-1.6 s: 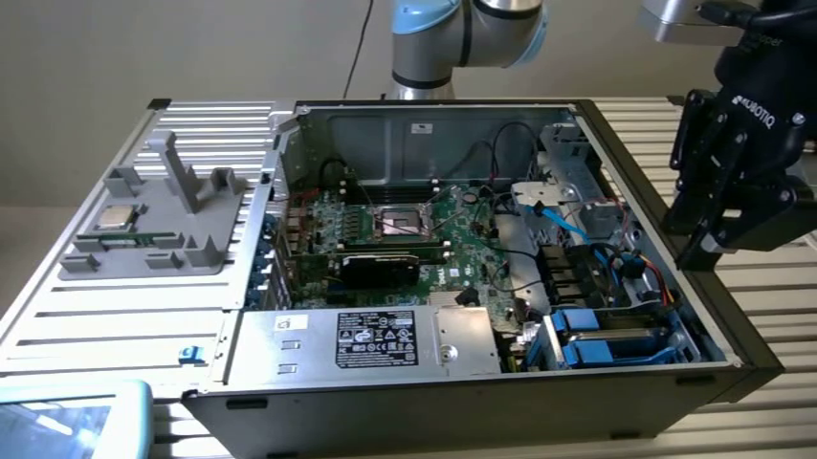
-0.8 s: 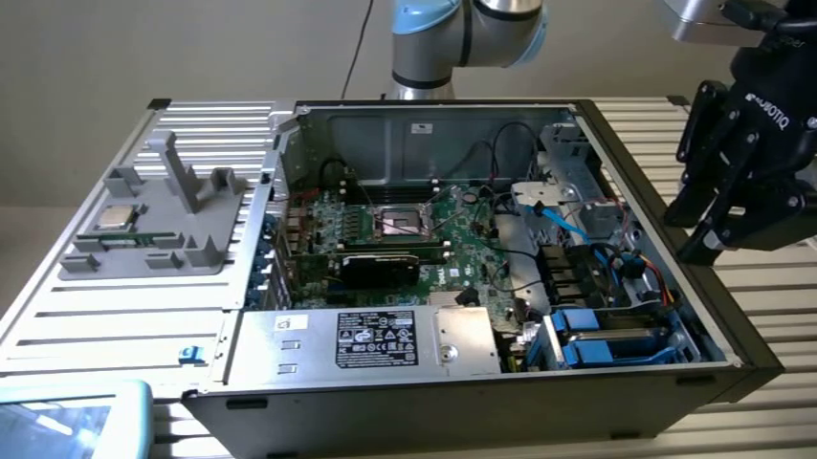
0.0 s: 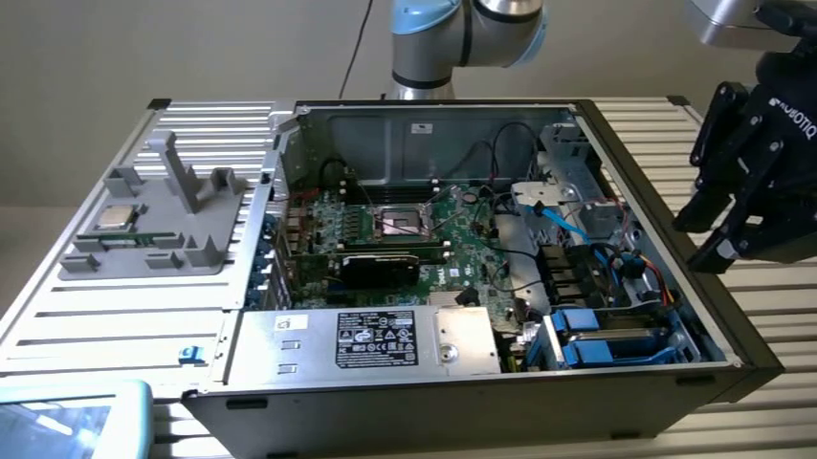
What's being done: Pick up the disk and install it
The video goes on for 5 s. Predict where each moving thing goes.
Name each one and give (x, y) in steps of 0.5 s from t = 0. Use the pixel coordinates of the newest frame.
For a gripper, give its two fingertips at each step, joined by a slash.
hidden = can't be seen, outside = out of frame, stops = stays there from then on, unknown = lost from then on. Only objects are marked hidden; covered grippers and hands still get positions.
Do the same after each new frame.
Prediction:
gripper: (689, 229)/(705, 265) (686, 222)/(699, 259) (684, 213)/(695, 251) (692, 225)/(704, 265) (692, 239)/(704, 280) (683, 247)/(696, 289) (678, 249)/(693, 291) (678, 254)/(693, 296) (674, 261)/(690, 303) (672, 267)/(690, 310) (675, 272)/(692, 316)

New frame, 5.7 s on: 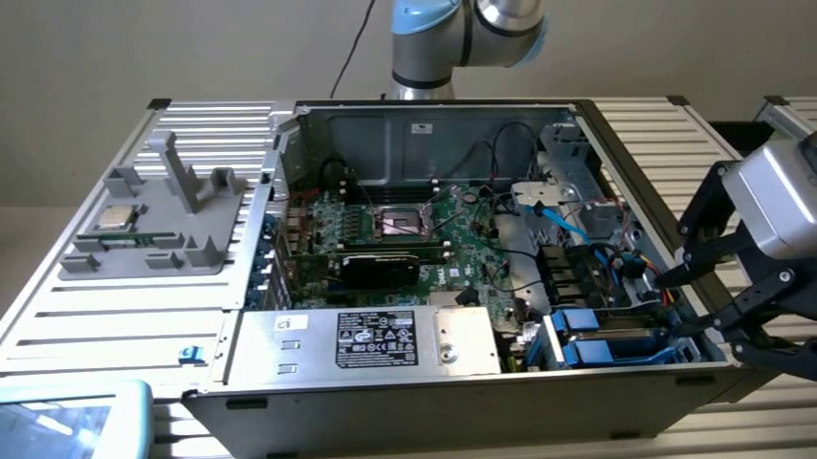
gripper: (669, 285)/(687, 329) (662, 291)/(683, 334) (658, 293)/(680, 336) (654, 290)/(676, 333) (653, 289)/(674, 331) (651, 288)/(672, 330) (645, 293)/(666, 335) stops

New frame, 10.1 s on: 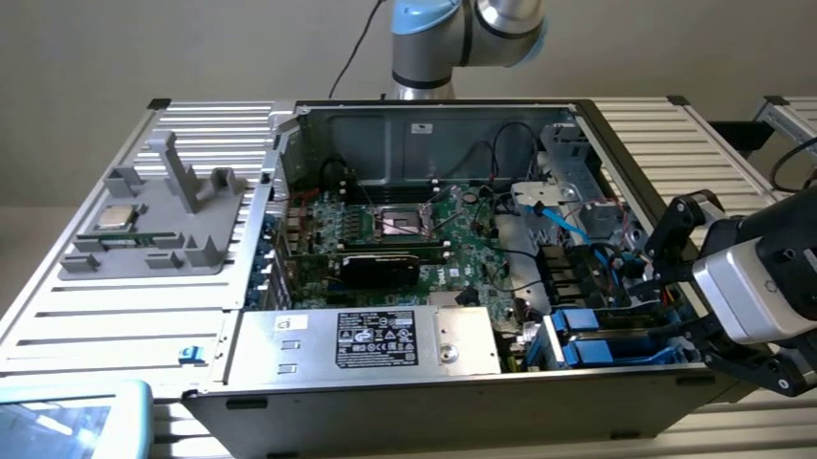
gripper: (641, 291)/(661, 330) (640, 290)/(661, 328) (641, 291)/(660, 327) (644, 296)/(658, 324) (643, 298)/(657, 325) (642, 299)/(656, 325) (648, 307)/(653, 316) (648, 308)/(652, 316) (647, 305)/(652, 312) (648, 296)/(652, 304) (649, 294)/(653, 301)

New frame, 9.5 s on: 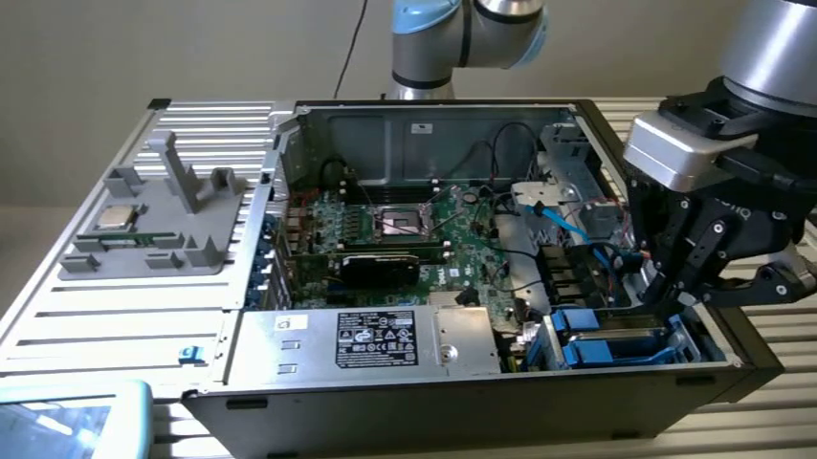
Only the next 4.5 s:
gripper: (659, 303)/(666, 309) (658, 298)/(665, 304) (656, 294)/(662, 301) (654, 294)/(661, 300) stops

